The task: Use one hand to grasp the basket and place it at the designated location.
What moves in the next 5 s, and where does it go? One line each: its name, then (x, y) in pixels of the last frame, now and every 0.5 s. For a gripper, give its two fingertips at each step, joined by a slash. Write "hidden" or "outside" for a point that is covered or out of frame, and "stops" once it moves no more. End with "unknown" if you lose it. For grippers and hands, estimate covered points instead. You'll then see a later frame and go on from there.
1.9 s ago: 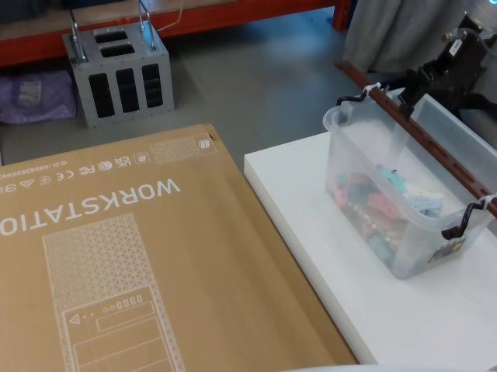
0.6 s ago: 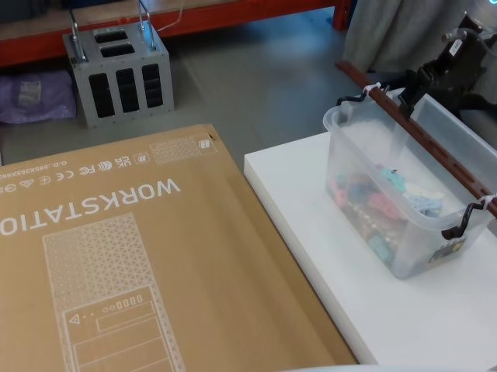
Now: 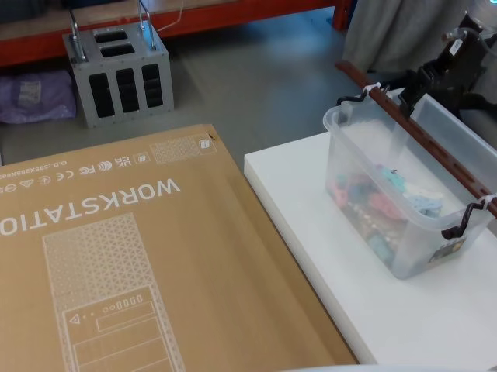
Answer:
black two-finger gripper: (405, 115)/(450, 108) (402, 132)/(447, 120) (402, 141)/(444, 128) (399, 149)/(442, 135) (395, 164)/(437, 147) (393, 169)/(434, 151) (394, 170)/(432, 152) (403, 167)/(428, 154) (411, 165)/(424, 156) (414, 164)/(424, 156) (415, 157)/(426, 150)

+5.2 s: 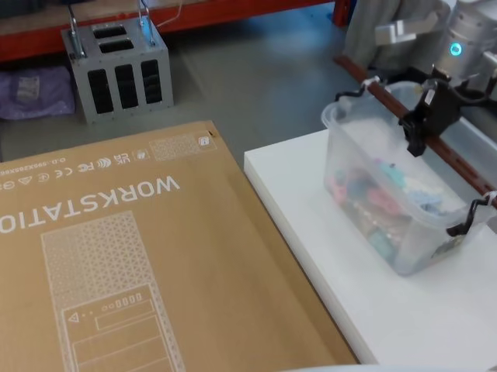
clear plastic basket with brown bar handle: (413, 174) (411, 162) (410, 157) (409, 151) (399, 145) (388, 138) (376, 136) (365, 141) (355, 147) (341, 151) (329, 143)
black two-finger gripper: (416, 153)/(426, 146) (414, 143)/(424, 136) (414, 137)/(424, 130) (413, 132)/(423, 125) (401, 124)/(411, 117) (388, 117)/(398, 110) (375, 117)/(384, 110) (363, 123)/(372, 115) (353, 128)/(362, 119) (339, 133)/(347, 123) (328, 123)/(335, 114)

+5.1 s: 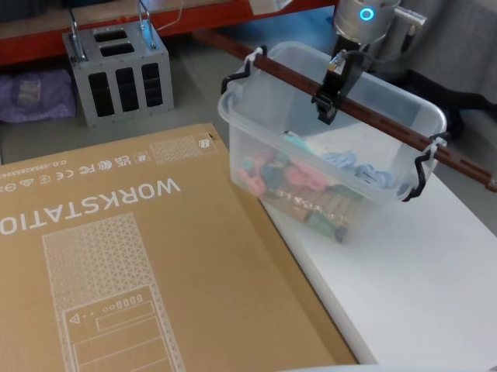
clear plastic basket with brown bar handle: (326, 141) (308, 133) (285, 129) (261, 138) (244, 150) (221, 176) (194, 214) (181, 240) (179, 249) (178, 256) (177, 255)
black two-finger gripper: (325, 122)/(333, 112) (307, 114)/(314, 105) (286, 111)/(292, 101) (263, 120)/(268, 109) (242, 134)/(249, 125) (219, 155)/(229, 147) (191, 195)/(202, 185) (178, 224)/(189, 213) (174, 234)/(185, 224) (172, 243)/(180, 232) (173, 246)/(177, 233)

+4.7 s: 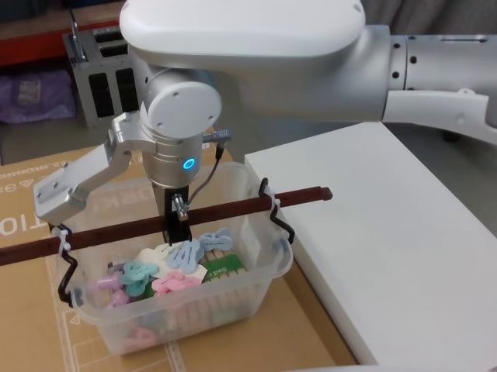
black two-finger gripper: (172, 244)/(179, 232) (174, 248)/(176, 234) (174, 251)/(174, 236) (176, 245)/(176, 230) (176, 243)/(176, 229) (177, 241)/(176, 226) (176, 239)/(177, 225) (176, 246)/(178, 218) (177, 254)/(177, 208) (179, 250)/(177, 198) (178, 238)/(175, 188)

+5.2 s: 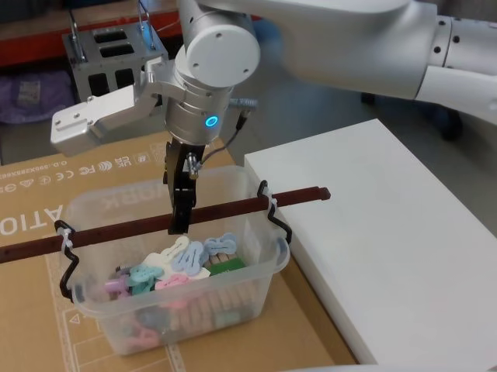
black two-finger gripper: (177, 233)/(174, 184) (177, 226)/(173, 176) (179, 218)/(176, 167) (182, 205)/(179, 154) (181, 200)/(179, 148) (181, 202)/(179, 150) (181, 202)/(179, 150) (180, 208)/(175, 156) (179, 218)/(169, 167) (175, 229)/(164, 177) (180, 242)/(170, 189)

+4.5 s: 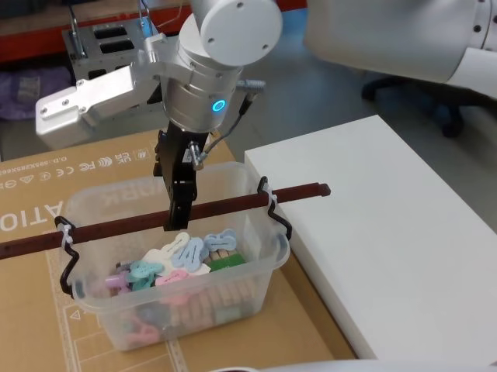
clear plastic basket with brown bar handle: (175, 251) (174, 253) (174, 254) (175, 255) (177, 256) (177, 257) (175, 255) (172, 246) (168, 223) (163, 200) (171, 166)
black two-finger gripper: (175, 229)/(164, 177) (180, 242)/(170, 189) (185, 254)/(176, 201) (196, 262)/(187, 210) (205, 264)/(197, 215) (205, 258)/(200, 216) (198, 246)/(198, 218) (193, 231)/(196, 216) (188, 209)/(193, 195) (182, 186)/(190, 174) (191, 153)/(200, 142)

